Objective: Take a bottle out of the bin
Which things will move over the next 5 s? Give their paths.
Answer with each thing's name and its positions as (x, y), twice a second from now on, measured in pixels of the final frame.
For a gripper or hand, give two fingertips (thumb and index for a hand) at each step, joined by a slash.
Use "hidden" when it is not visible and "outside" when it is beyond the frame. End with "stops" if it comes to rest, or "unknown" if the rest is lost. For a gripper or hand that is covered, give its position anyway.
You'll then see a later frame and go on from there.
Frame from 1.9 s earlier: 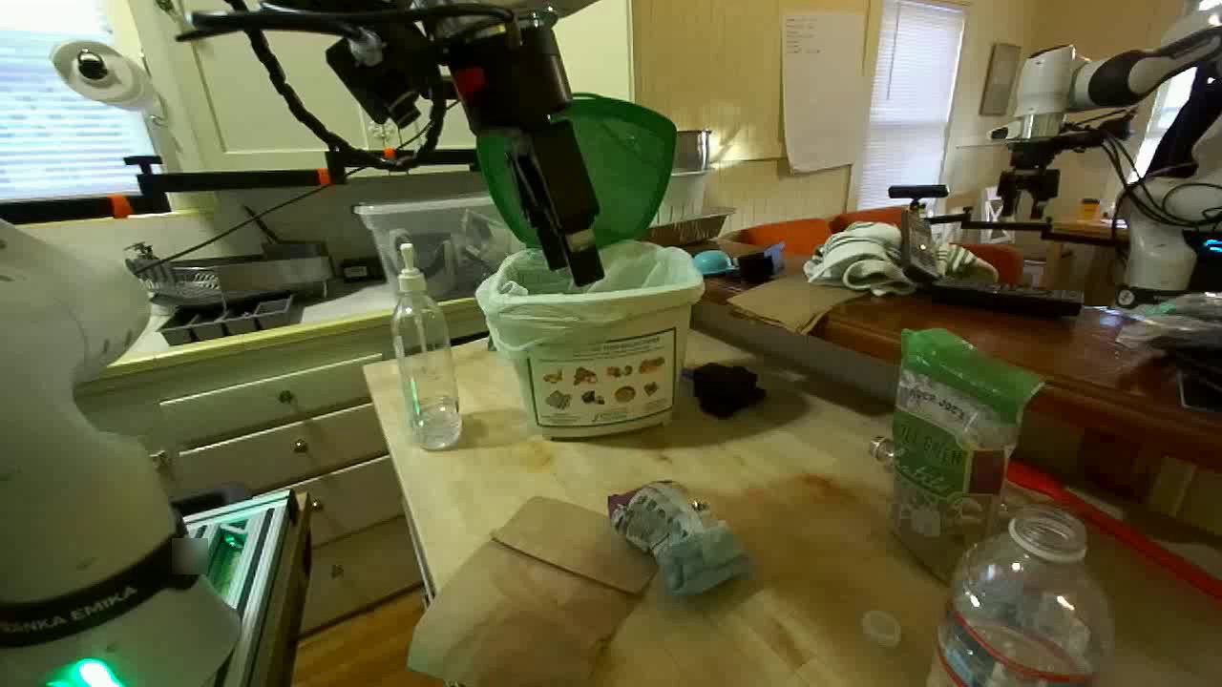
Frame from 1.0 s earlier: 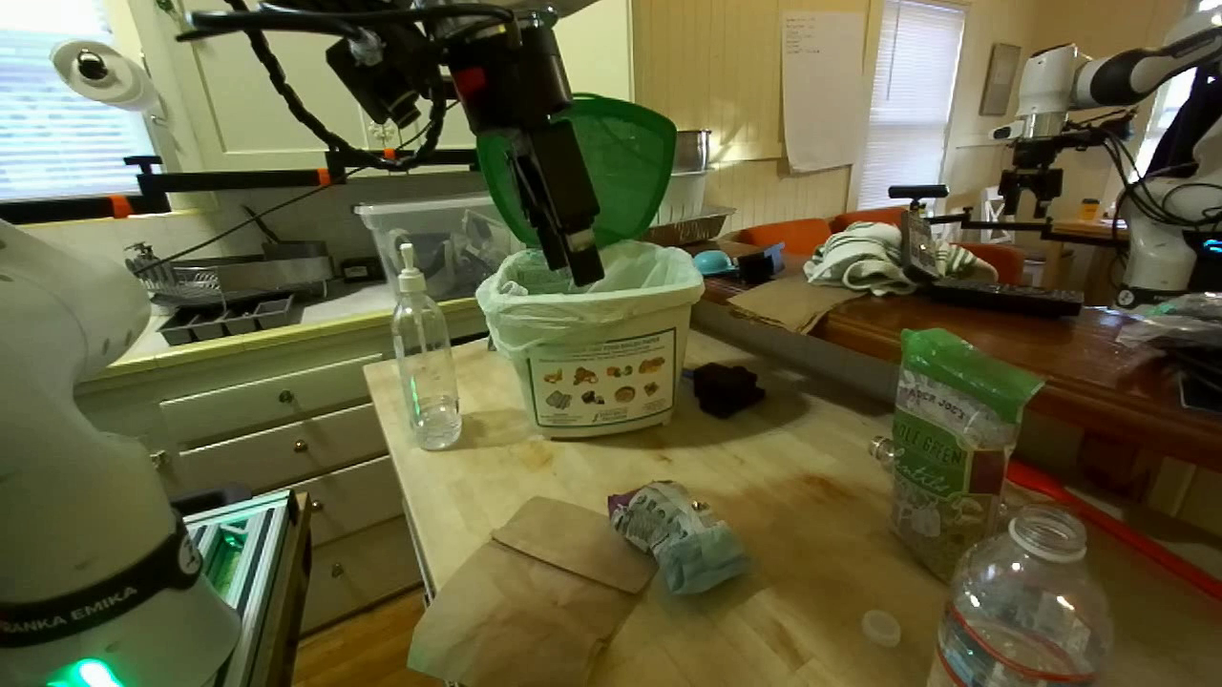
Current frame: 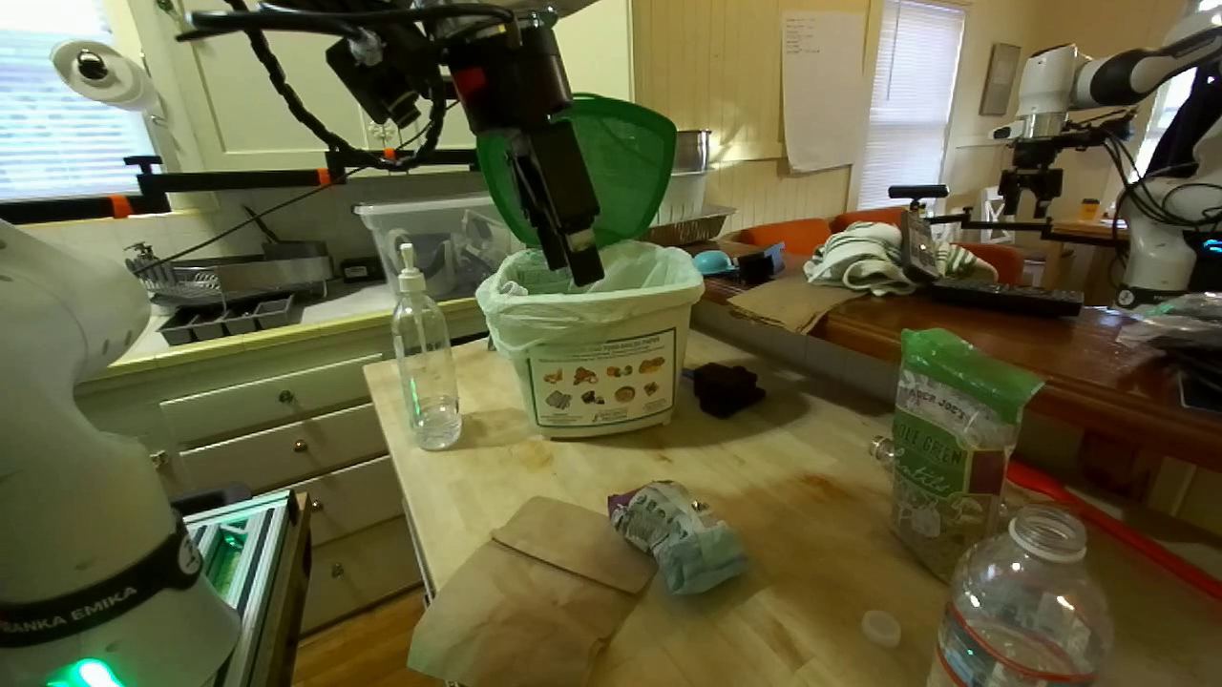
gripper: (591, 283)/(563, 270) (598, 270)/(566, 261) (615, 235)/(574, 232) (611, 250)/(565, 236) (594, 259)/(547, 240) (569, 282)/(524, 258) (560, 299)/(518, 275) (559, 306)/(524, 285) (549, 312)/(531, 300) (548, 314)/(515, 293) (540, 319)/(507, 296)

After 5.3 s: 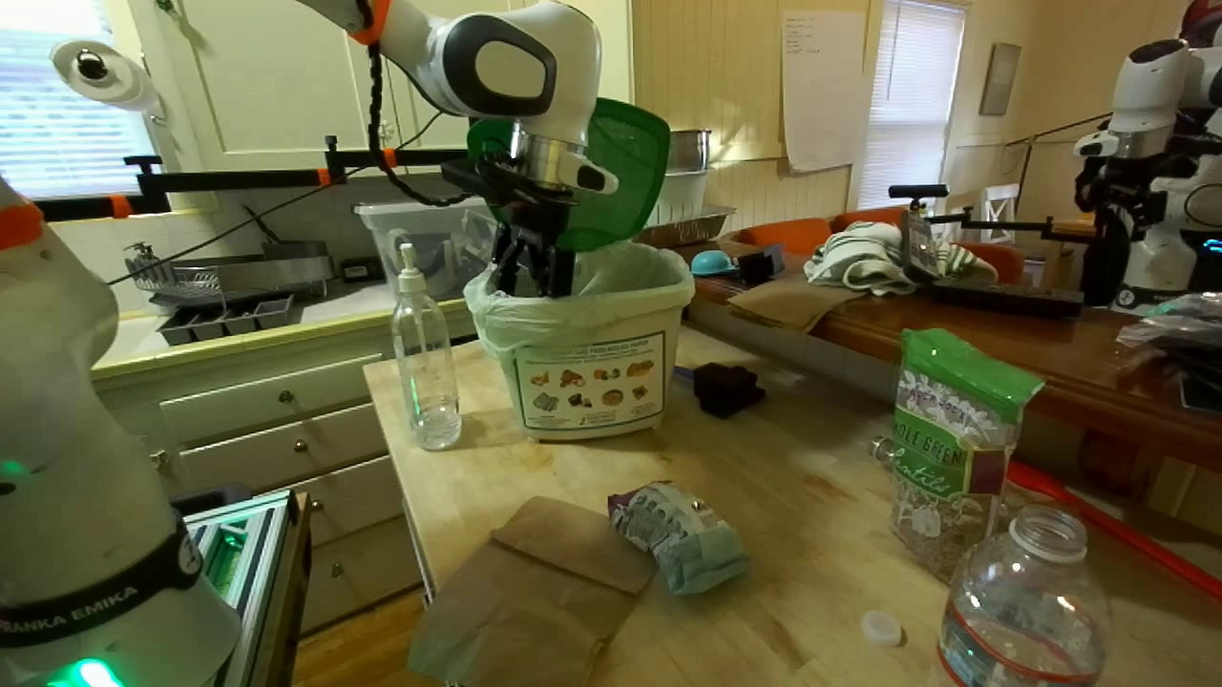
green tea bottle: hidden hidden hidden (588, 328) (590, 312) (594, 280) (598, 249) (577, 227) (574, 209) (585, 192) (592, 206)
human hand: outside outside (1085, 181)/(1077, 193) (1080, 186)/(1073, 198) (1077, 180)/(1069, 193) (1078, 164)/(1068, 175) (1079, 147)/(1067, 157) (1055, 177)/(1044, 187) (1055, 182)/(1045, 191) (1069, 168)/(1061, 177) (1065, 195)/(1056, 204)
gripper: (541, 325)/(506, 302) (536, 327)/(513, 313) (536, 330)/(517, 317) (559, 315)/(540, 302) (580, 289)/(561, 277) (592, 250)/(568, 238) (593, 223)/(564, 212) (571, 199)/(534, 189) (582, 161)/(535, 159) (606, 135)/(551, 137) (623, 142)/(563, 141)

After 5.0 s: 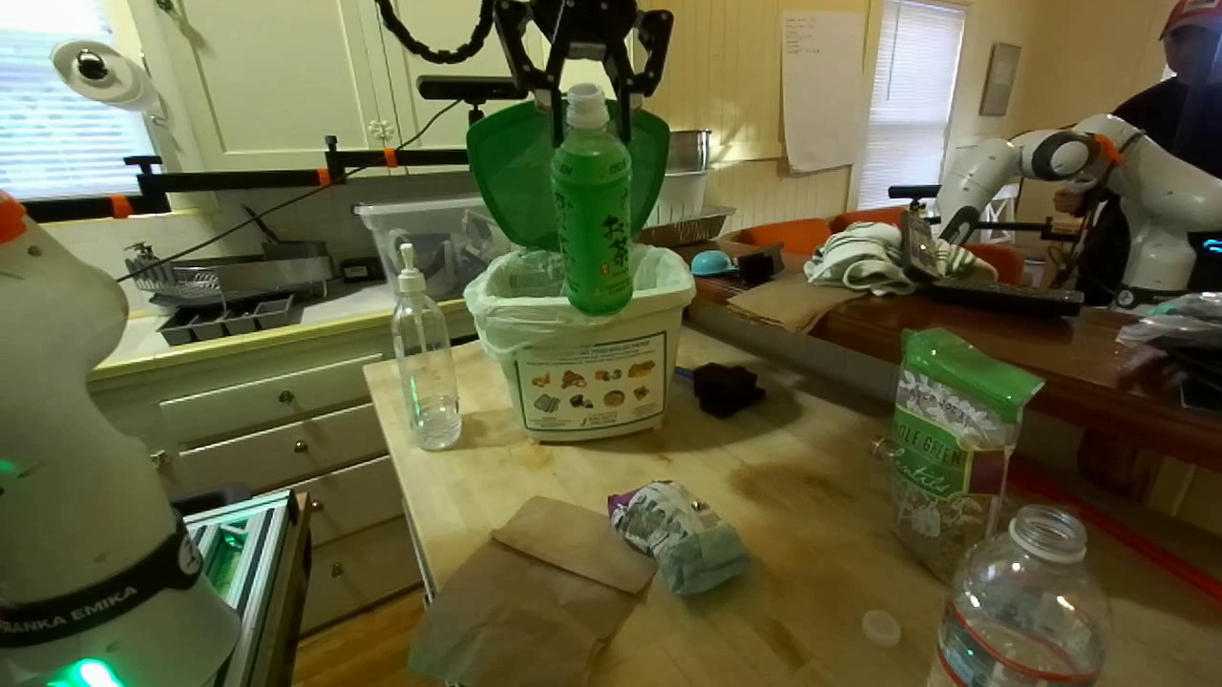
green tea bottle: (592, 206) (584, 250) (542, 315) (528, 391) (542, 466) (561, 553) (582, 606) (604, 623) (623, 628) (634, 618) (634, 618)
gripper: (623, 142)/(563, 141) (624, 176)/(559, 169) (590, 222)/(513, 211) (549, 292)/(461, 284) (566, 363)/(480, 363) (584, 458)/(500, 454) (591, 536)/(509, 523) (628, 552)/(545, 538) (685, 534)/(564, 517) (731, 502)/(590, 490) (764, 413)/(630, 414)

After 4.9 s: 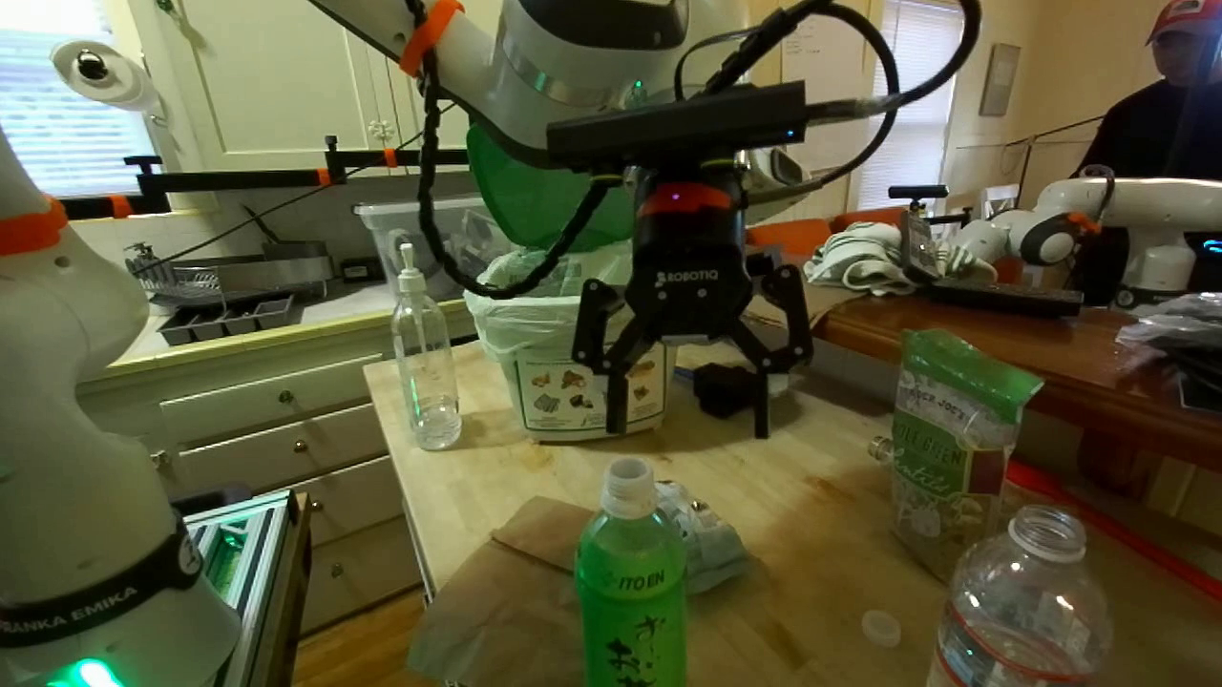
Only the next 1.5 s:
human hand: outside outside (1079, 168)/(1065, 172) (1088, 125)/(1069, 129)
gripper: (761, 439)/(624, 436) (760, 333)/(637, 351) (720, 229)/(624, 277) (624, 198)/(589, 253)

